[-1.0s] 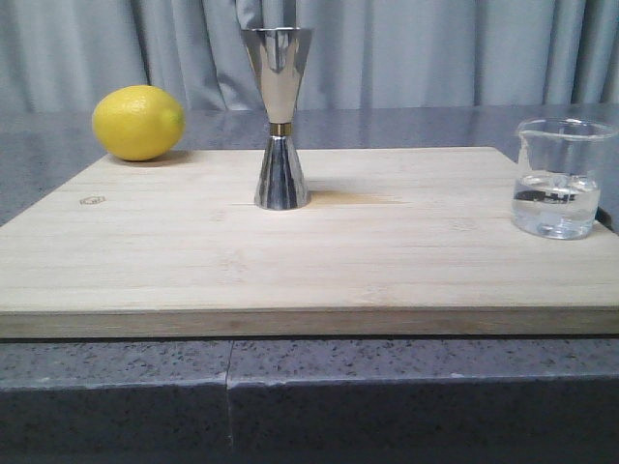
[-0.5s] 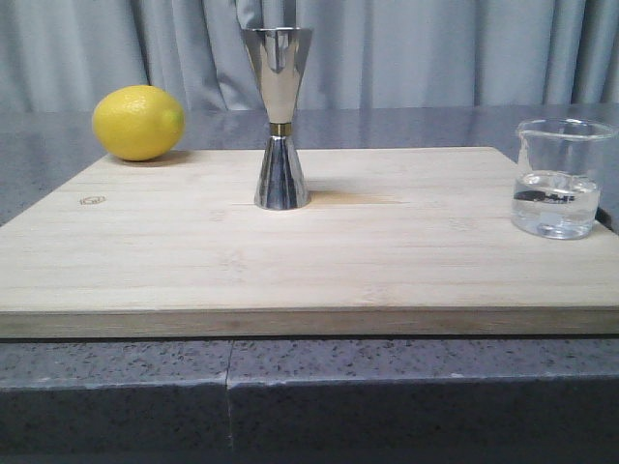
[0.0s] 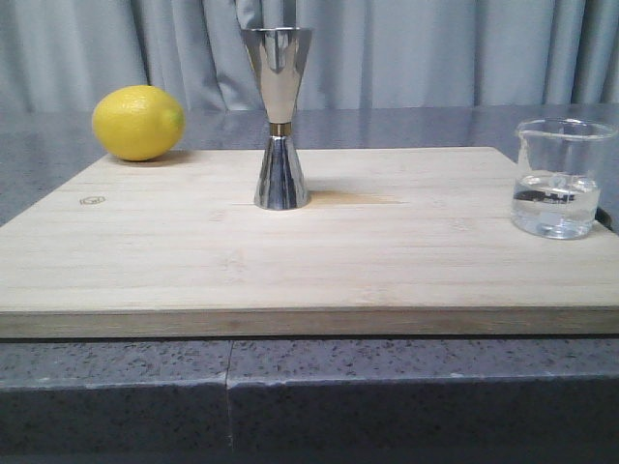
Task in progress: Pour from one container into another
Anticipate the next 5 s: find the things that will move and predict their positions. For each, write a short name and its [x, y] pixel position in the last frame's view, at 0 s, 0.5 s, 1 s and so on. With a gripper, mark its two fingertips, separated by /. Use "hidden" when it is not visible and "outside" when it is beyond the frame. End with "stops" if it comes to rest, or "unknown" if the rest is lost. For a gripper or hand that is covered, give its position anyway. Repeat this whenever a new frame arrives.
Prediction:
robot's left gripper: outside outside outside outside [8, 40]/[69, 32] [114, 44]/[178, 48] [214, 85]/[279, 96] [247, 122]/[311, 125] [280, 135]/[343, 140] [290, 132]/[335, 136] [303, 132]/[322, 134]

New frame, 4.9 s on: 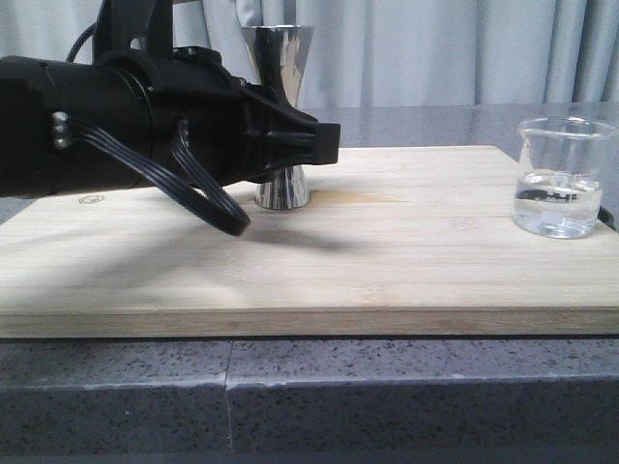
steel double-cone jigger: [280, 118] [280, 96] [296, 74] [297, 66] [298, 68] [298, 69] [298, 73] [298, 74] [315, 78] [325, 85] [330, 89]
small glass beaker with clear liquid: [561, 178] [561, 178] [561, 178] [561, 178] [553, 177] [546, 176] [546, 176] [547, 161] [528, 91] hidden hidden
robot's left gripper: [302, 134]/[323, 135] [307, 111]/[323, 112] [327, 76]/[344, 75] [326, 77]/[343, 76] [326, 79]/[343, 78] [326, 79]/[343, 79] [325, 84]/[342, 84] [325, 87]/[342, 87] [341, 89]/[358, 89] [355, 98]/[372, 98] [360, 100]/[378, 100]
robot's right gripper: outside outside outside [611, 134]/outside [548, 141]/[608, 132] [529, 130]/[588, 114] [511, 128]/[569, 112] [517, 131]/[562, 119] [510, 71]/[557, 61] outside outside

